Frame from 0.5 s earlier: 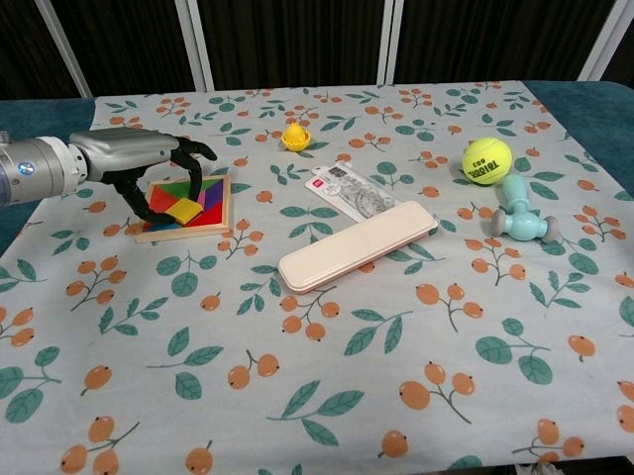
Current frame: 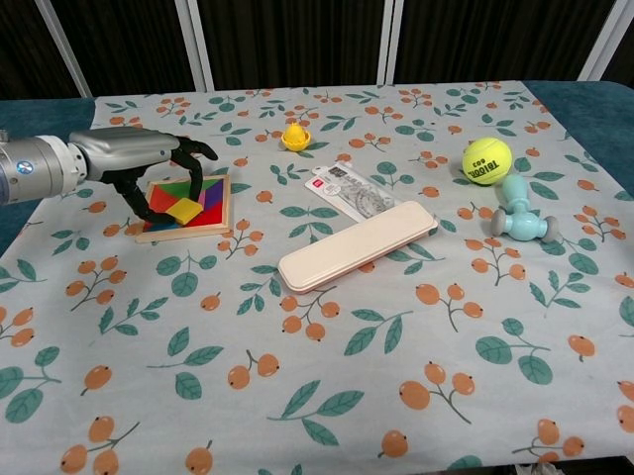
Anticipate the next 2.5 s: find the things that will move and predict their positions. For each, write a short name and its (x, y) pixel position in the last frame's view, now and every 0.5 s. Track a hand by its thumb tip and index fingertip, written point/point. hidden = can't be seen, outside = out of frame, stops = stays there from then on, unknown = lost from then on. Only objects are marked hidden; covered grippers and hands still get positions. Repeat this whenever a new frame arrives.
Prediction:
five-fingered robot hand: (172, 219)/(194, 199) (172, 220)/(193, 200) (173, 218)/(196, 201) (173, 218)/(206, 190) (159, 176)/(203, 119) (33, 147)/(73, 39)

